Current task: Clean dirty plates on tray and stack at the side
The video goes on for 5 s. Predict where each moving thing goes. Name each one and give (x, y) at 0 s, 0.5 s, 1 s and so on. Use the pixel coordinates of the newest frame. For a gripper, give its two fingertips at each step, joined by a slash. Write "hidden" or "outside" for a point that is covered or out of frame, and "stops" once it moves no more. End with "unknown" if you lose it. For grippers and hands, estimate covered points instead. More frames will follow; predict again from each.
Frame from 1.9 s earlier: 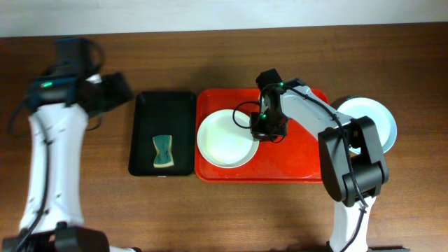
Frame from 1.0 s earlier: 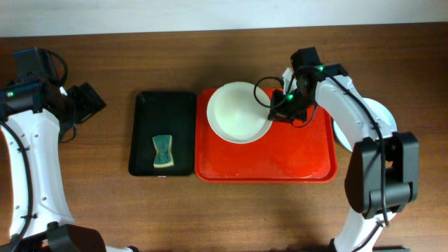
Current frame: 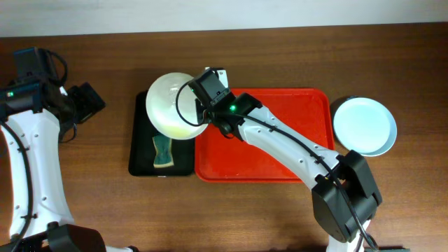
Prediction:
white plate: (178, 106) (172, 73) (163, 79) (160, 77) (160, 78) (160, 78) (160, 78) (160, 79) (172, 95) (191, 129) (205, 139)
robot's right gripper: (211, 103)/(211, 103) (211, 65)/(211, 65) (192, 73)/(192, 73) (184, 68)/(184, 68) (183, 68)/(183, 68) (183, 68)/(183, 68) (183, 68)/(183, 68) (183, 69)/(183, 68) (209, 87)/(209, 87) (223, 120)/(223, 120) (224, 139)/(225, 139)

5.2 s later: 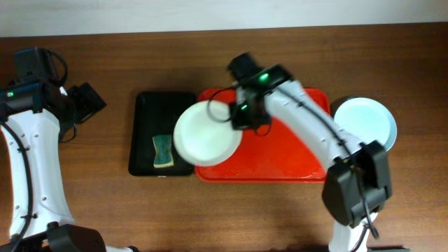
white plate: (208, 133) (283, 120) (329, 119) (355, 126) (368, 129) (364, 125) stops
robot's right gripper: (239, 127)/(239, 127) (321, 115)/(321, 115) (368, 134)/(368, 135) (393, 152)/(393, 152) (386, 151)/(389, 155) (368, 141)/(384, 155) (318, 136)/(338, 140) (284, 140)/(315, 137) (282, 135)/(313, 131) (282, 134)/(313, 130) (275, 136)/(306, 131)

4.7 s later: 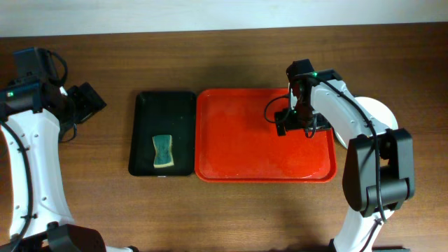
robot's right gripper: (282, 134)/(313, 130) (265, 136)/(295, 128) (280, 124)/(320, 109) (361, 197)/(412, 177) (346, 162)/(394, 157) (330, 143)/(373, 137) (320, 149)/(356, 152) (314, 153)/(352, 149) stops

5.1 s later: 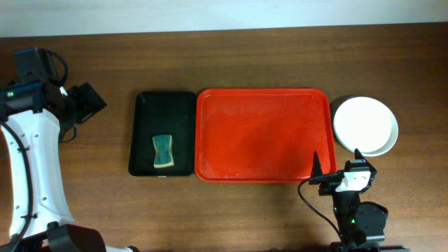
robot's left gripper: (66, 130)/(98, 105) (89, 115)/(128, 96) (37, 147)/(84, 121) (19, 218)/(69, 193) (50, 223)/(92, 206) (54, 161)/(93, 157) (84, 154)/(119, 150) (113, 163)/(146, 156) (117, 160)/(155, 159) stops

